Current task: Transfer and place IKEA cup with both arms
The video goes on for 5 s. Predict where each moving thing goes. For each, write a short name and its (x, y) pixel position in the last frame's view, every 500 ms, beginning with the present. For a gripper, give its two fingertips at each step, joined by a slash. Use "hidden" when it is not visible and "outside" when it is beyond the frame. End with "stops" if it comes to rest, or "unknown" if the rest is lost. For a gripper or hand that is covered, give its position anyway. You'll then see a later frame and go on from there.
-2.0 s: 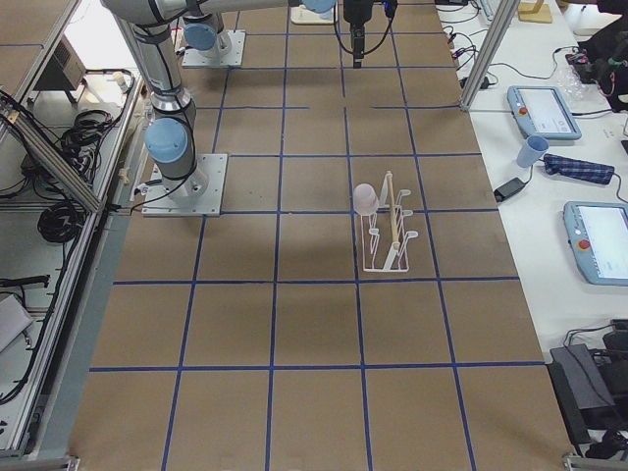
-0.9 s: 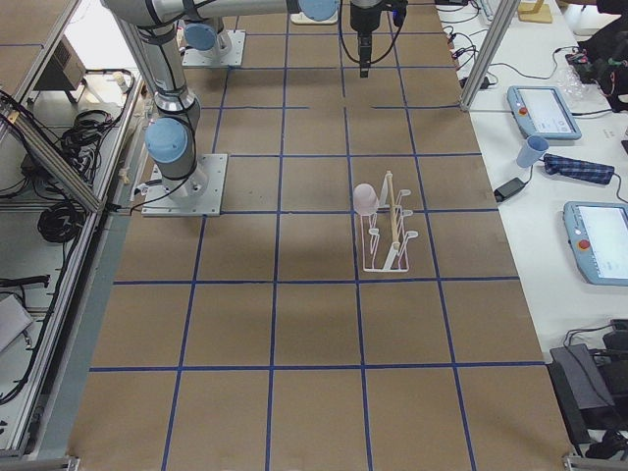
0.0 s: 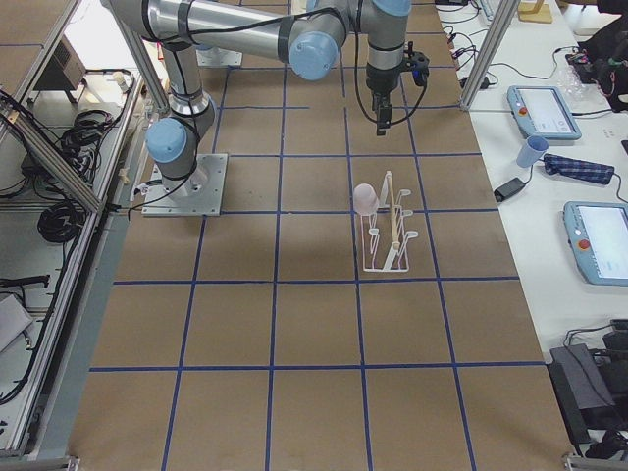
pale pink cup: (365, 199) (365, 199) (365, 199) (365, 199) (365, 199) (364, 198) (361, 181) (355, 148) (349, 115) hidden hidden
black robot gripper: (381, 135)/(387, 129) (373, 173)/(378, 167) (366, 197)/(372, 192) (363, 205)/(370, 200) (364, 205)/(371, 201) (366, 205)/(372, 202) (364, 188)/(368, 185) (359, 157)/(360, 153) (354, 125)/(352, 121) (347, 85)/(342, 83) (341, 50)/(334, 49)

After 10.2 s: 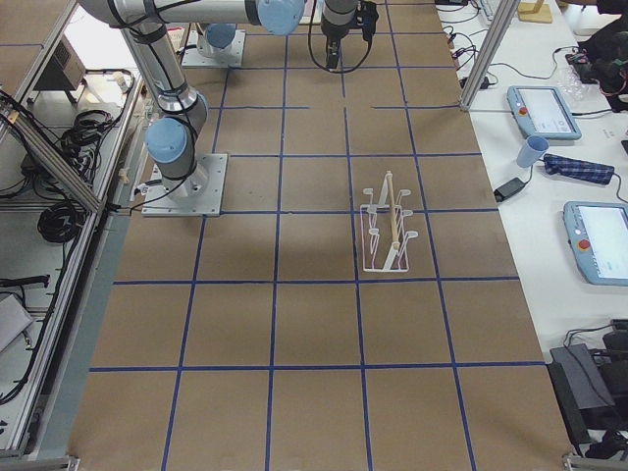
black robot gripper: (333, 69)/(331, 64) (338, 82)/(337, 76) (344, 90)/(344, 84) (350, 85)/(349, 79) stops

